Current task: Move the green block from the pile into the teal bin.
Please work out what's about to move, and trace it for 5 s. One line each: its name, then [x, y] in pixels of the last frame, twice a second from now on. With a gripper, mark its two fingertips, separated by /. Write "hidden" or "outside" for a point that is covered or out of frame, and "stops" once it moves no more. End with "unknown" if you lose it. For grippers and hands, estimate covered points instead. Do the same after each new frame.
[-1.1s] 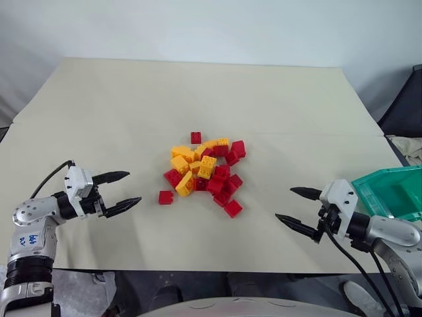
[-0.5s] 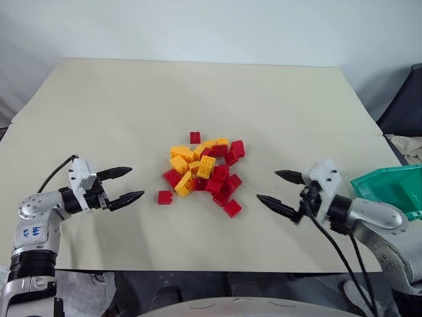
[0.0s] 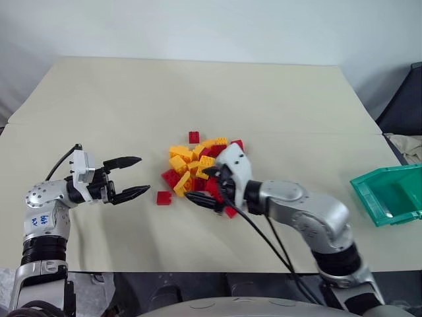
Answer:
yellow rectangular block: [205, 167] [205, 167] [205, 167] [205, 167] [205, 167] [205, 167] [206, 167] [206, 167] hidden hidden [243, 168]
red block: [220, 174] hidden hidden hidden [220, 174] [220, 174] [220, 174] hidden hidden hidden [270, 178]
red block: hidden hidden hidden hidden [230, 158] [230, 158] [230, 158] hidden hidden hidden [246, 157]
red block: hidden hidden hidden hidden [228, 188] [228, 188] [228, 188] [230, 189] [232, 193] [236, 196] [239, 196]
right gripper: [202, 171]/[184, 193] [198, 165]/[181, 190] [215, 160]/[198, 184] [235, 153]/[215, 175] [255, 147]/[233, 167] [272, 132]/[254, 144] [236, 150]/[232, 150] [202, 157]/[198, 159] [215, 158]/[212, 161] [225, 162]/[221, 167] [254, 169]/[246, 189]

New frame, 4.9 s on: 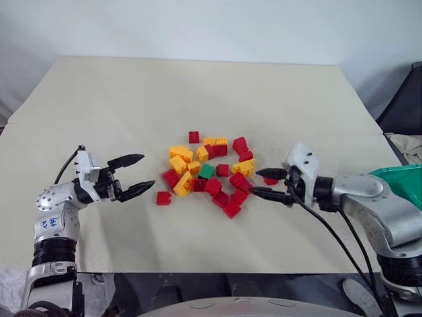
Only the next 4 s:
green block: [206, 172] [206, 172] [207, 171] [207, 171] [223, 163] [260, 141] [414, 158] [409, 209] hidden
yellow rectangular block: [243, 168] [243, 168] hidden hidden hidden [247, 167] stops
red block: [270, 178] [270, 178] hidden hidden hidden [274, 178] stops
red block: [221, 199] [221, 199] [221, 200] [221, 201] [223, 202] [228, 204] stops
red block: [231, 209] [231, 209] [233, 211] [234, 213] [236, 214] [240, 215] stops
left gripper: [145, 156]/[155, 182] [147, 154]/[157, 180] [144, 157]/[155, 183] [141, 160]/[153, 186] [149, 160]/[161, 187] [172, 155]/[181, 184] [224, 143]/[228, 175] [238, 147]/[243, 176] [195, 143]/[202, 168]
right gripper: [255, 172]/[249, 190] [247, 157]/[234, 185] [232, 160]/[220, 182] [216, 164]/[206, 179] [225, 155]/[214, 169] [258, 128]/[247, 145] outside outside [340, 149]/[313, 173]

